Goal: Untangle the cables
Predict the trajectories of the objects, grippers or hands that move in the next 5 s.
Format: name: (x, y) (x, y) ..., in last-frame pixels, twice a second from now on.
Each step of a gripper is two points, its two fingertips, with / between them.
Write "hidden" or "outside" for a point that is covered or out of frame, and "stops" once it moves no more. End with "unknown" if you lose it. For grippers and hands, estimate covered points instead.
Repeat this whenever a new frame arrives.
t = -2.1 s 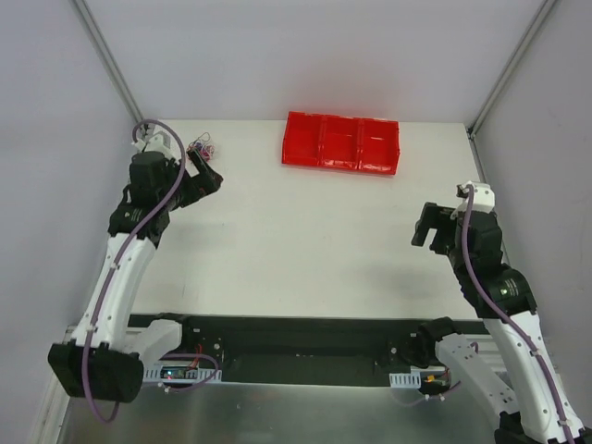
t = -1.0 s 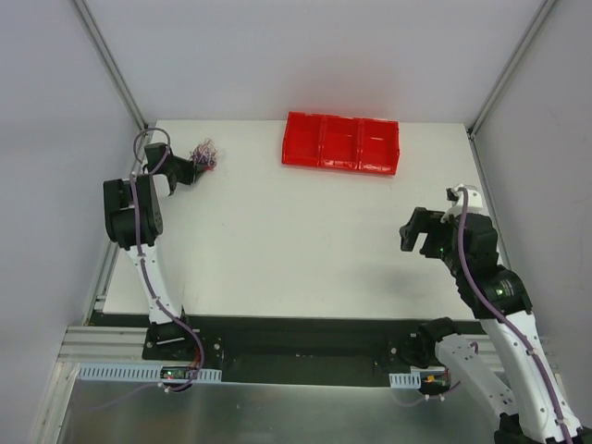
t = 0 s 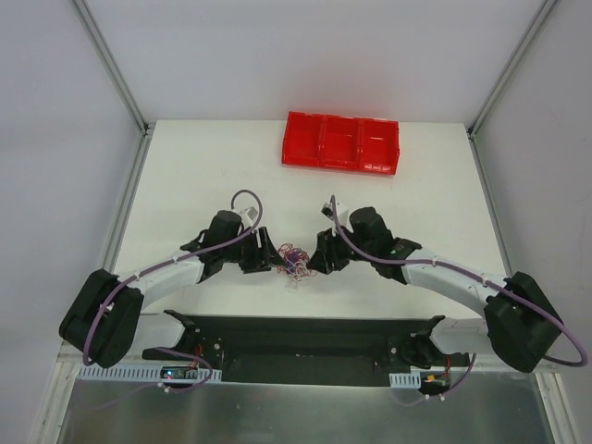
purple cable tangle: (293, 260) (294, 259) (293, 248) (278, 237) (252, 240) (226, 244) stops
white cable: (296, 264) (298, 262) (315, 247) (352, 229) (395, 223) (439, 217) (400, 206) (379, 159) (374, 121) (375, 128) (377, 135)
red cable: (294, 261) (294, 259) (290, 247) (272, 233) (243, 234) (214, 235) (211, 250) (211, 261) stops
red cable: (290, 260) (289, 258) (282, 245) (260, 231) (226, 228) (191, 224) hidden (190, 275) stops
red cable: (290, 260) (289, 258) (282, 245) (260, 231) (226, 228) (191, 224) hidden (190, 275) stops
robot's left gripper: (272, 266)/(284, 262) (277, 259)/(284, 258) (273, 245)/(274, 244) (240, 222)/(240, 222) (179, 229)/(180, 229) (160, 222)/(161, 221) (192, 227)/(196, 226) (222, 245)/(230, 243) (230, 249)/(248, 245) (228, 249)/(253, 244) (228, 248)/(254, 244)
robot's right gripper: (307, 265)/(315, 259) (304, 262)/(304, 262) (336, 244)/(336, 244) (394, 232)/(394, 232) (443, 228)/(443, 228) (467, 213)/(467, 213) (408, 199)/(408, 199) (398, 127)/(398, 127) (404, 80)/(404, 80) (405, 65)/(405, 65) (409, 64)/(409, 64)

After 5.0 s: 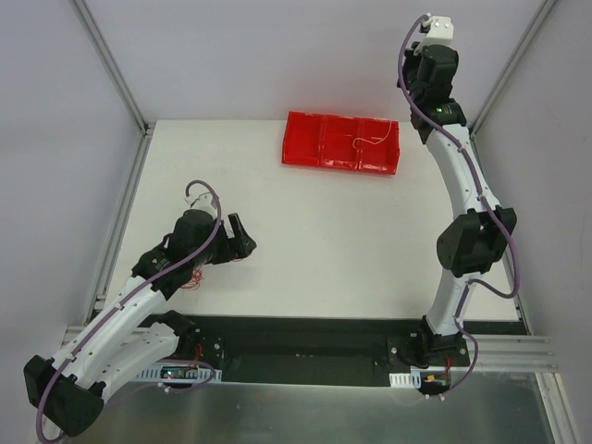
purple cable tangle: (222, 244) (222, 244) (222, 244) (222, 244) (222, 244) (222, 244) (246, 246) (274, 262) (283, 272) stops
white cable: (377, 135) (379, 136) (381, 138) (377, 144) (377, 151) hidden (377, 152) stops
red cable: (211, 261) (211, 261) (211, 261) (211, 261) (211, 261) (211, 261) (236, 260) (260, 268) (265, 275) (265, 279) (294, 238)
red cable: (190, 275) (190, 275) (190, 275) (190, 275) (190, 275) (190, 275) (216, 270) (239, 271) (243, 273) (242, 274) (247, 269)
red cable: (190, 275) (190, 275) (190, 275) (190, 275) (190, 275) (190, 275) (216, 270) (239, 271) (243, 273) (242, 274) (247, 269)
robot's left gripper: (229, 248)/(254, 244) (229, 247)/(255, 243) (229, 247)/(255, 243) (229, 247)/(255, 243) (228, 247)/(255, 242) (180, 252)/(208, 231) (217, 260)/(229, 251) (268, 273)/(271, 272) (274, 272)/(275, 271) (261, 265)/(283, 261) (262, 268)/(285, 262)
robot's right gripper: (408, 64)/(408, 64) (418, 51)/(418, 51) (404, 75)/(404, 75) (379, 125)/(379, 125) (377, 147)/(378, 147) (369, 152)/(392, 155) (307, 237)/(327, 230) (310, 267)/(321, 262) (287, 269)/(300, 263) (289, 257)/(289, 257) (289, 238)/(289, 238)

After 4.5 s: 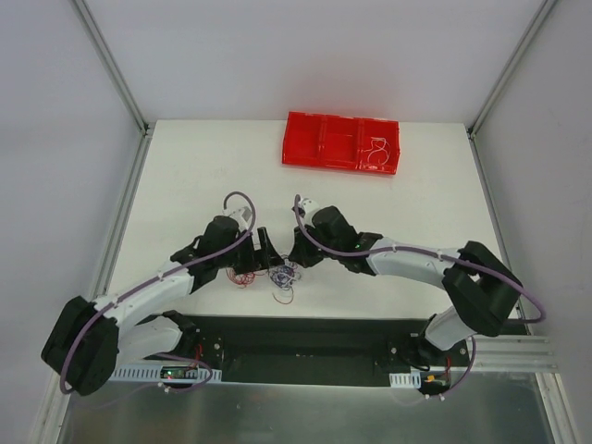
purple cable tangle: (284, 275) (283, 270) (282, 266) (271, 261) stops
red cable: (265, 279) (294, 238) (323, 198) (340, 180) (419, 167) (482, 159) (390, 161) (361, 147) (389, 226) (373, 256) (359, 268)
red cable: (242, 274) (247, 269) (252, 265) (241, 264) (235, 264) stops
red cable: (242, 274) (247, 269) (252, 265) (241, 264) (235, 264) stops
robot's left gripper: (261, 266)/(283, 262) (262, 268)/(285, 262) (260, 260)/(280, 255) (243, 258)/(259, 253) (239, 258)/(256, 252) (235, 259)/(255, 251) (234, 241)/(258, 235) stops
robot's right gripper: (289, 257)/(289, 257) (289, 238)/(289, 238) (366, 149)/(366, 149) (401, 121)/(401, 121) (512, 46)/(512, 46) (564, 31)/(564, 31) (439, 33)/(439, 33) (415, 69)/(415, 69) (388, 133)/(388, 133) (397, 223)/(397, 223) (383, 248)/(388, 250)

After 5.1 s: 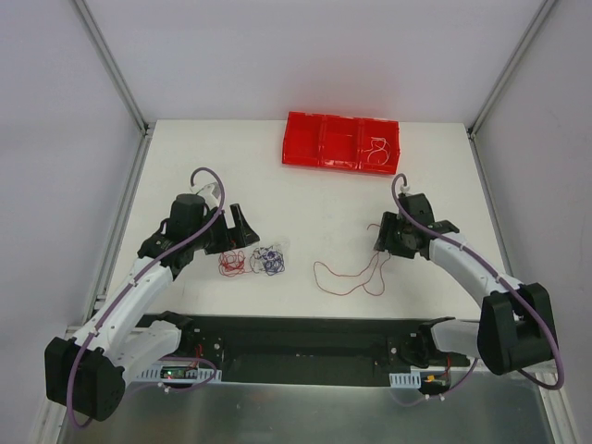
red cable: (355, 270) (352, 269) (350, 268) (357, 159) (348, 130) (348, 139) (348, 148) (348, 155) stops
red cable: (232, 263) (232, 263) (232, 263) (232, 263) (232, 263) (232, 263) (232, 263) (232, 263) (232, 263) (232, 263) (237, 251)
red cable: (232, 263) (232, 263) (232, 263) (232, 263) (232, 263) (232, 263) (232, 263) (232, 263) (232, 263) (232, 263) (237, 250)
robot's left gripper: (233, 242)/(258, 237) (234, 243)/(259, 238) (235, 244)/(259, 239) (235, 244)/(259, 239) (235, 243)/(259, 239) (235, 245)/(259, 241) (235, 245)/(259, 241) (234, 246)/(259, 242) (222, 253)/(250, 245) (223, 256)/(248, 249) (225, 260)/(245, 255)
robot's right gripper: (376, 248)/(391, 252) (365, 250)/(392, 257) (370, 257)/(370, 257) (368, 149)/(368, 149) (363, 103)/(363, 103) (341, 128)/(341, 128) (346, 152)/(346, 152) (343, 143)/(349, 143) (343, 147)/(363, 144) (295, 224)/(311, 218) (269, 263)/(283, 253)

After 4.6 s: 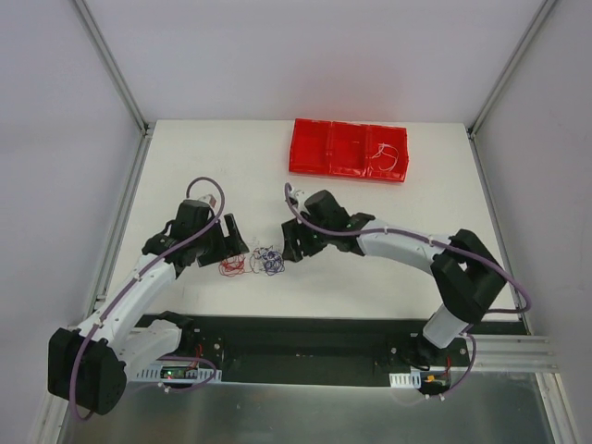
purple cable tangle: (268, 260) (278, 256) (287, 252) (296, 248) stops
red cable: (232, 263) (239, 246) (246, 230) (254, 216) (258, 224) (257, 225) (261, 233) (302, 245) (348, 257) (358, 259) (371, 257)
red cable: (232, 263) (239, 246) (246, 229) (253, 214) (255, 222) (254, 223) (254, 225) (244, 227) (233, 230) (196, 230) (184, 227)
robot's left gripper: (223, 256)/(247, 249) (230, 260)/(241, 257) (248, 248)/(248, 248) (253, 204)/(253, 203) (258, 206)/(259, 206) (258, 207)/(259, 207) (237, 197)/(238, 197) (177, 190)/(178, 189) (118, 190)/(119, 189) (49, 197)/(50, 196) (12, 194)/(13, 193)
robot's right gripper: (284, 256)/(299, 248) (266, 261)/(282, 251) (273, 258)/(290, 250) (309, 246)/(330, 238) (273, 218)/(287, 204) (260, 223)/(262, 220) (289, 240)/(289, 240) (366, 261)/(366, 261) (401, 261)/(401, 261) (414, 261)/(414, 261) (432, 260)/(432, 260)

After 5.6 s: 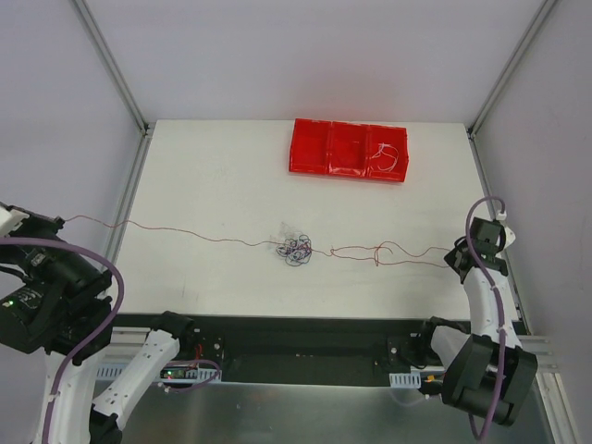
red cable: (387, 254) (370, 257) (364, 256) stops
red cable: (183, 231) (196, 224) (233, 222) (243, 221) (239, 223) (258, 227) (281, 227) (293, 219) (301, 220) (304, 218) (298, 213)
robot's left gripper: outside (163, 159)/(164, 158) (215, 172)/(216, 172) (227, 177)/(228, 177) (227, 174)/(228, 174) (213, 191)/(214, 191) (265, 223)/(271, 223) (234, 207)/(257, 215) (282, 209)/(296, 235) (306, 201)/(318, 223) (312, 209)/(313, 209)
robot's right gripper: (454, 262)/(454, 262) (413, 237)/(425, 242) (310, 216)/(333, 202) (252, 205)/(266, 196) (237, 223)/(245, 217) (261, 222)/(261, 222) (269, 201)/(269, 201) (291, 191)/(291, 191) (291, 196)/(291, 196) (289, 192)/(289, 192) (301, 190)/(309, 187)

